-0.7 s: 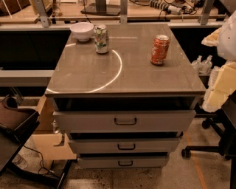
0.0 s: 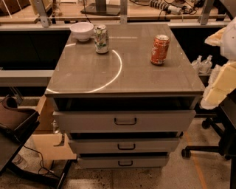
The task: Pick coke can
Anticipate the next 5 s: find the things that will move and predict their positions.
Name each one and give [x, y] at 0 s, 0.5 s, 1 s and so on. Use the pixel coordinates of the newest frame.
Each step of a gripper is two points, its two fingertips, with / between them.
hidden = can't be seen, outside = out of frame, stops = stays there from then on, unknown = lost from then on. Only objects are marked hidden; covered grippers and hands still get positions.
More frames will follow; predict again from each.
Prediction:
robot gripper: [205, 106]/[206, 41] [200, 95]/[213, 38] [194, 84]/[220, 36] [188, 76]/[222, 35] [179, 73]/[215, 37] [171, 69]/[207, 39] [165, 67]/[200, 41] [160, 65]/[194, 43] [154, 61]/[185, 42] [148, 56]/[178, 39] [145, 52]/[171, 39]

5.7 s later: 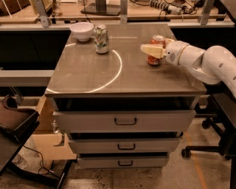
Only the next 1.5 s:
red coke can: [156, 51] [155, 50] [153, 50] [152, 45]
robot gripper: [142, 48]/[162, 39] [142, 47]/[157, 39] [142, 47]/[153, 39] [140, 41]/[151, 34]

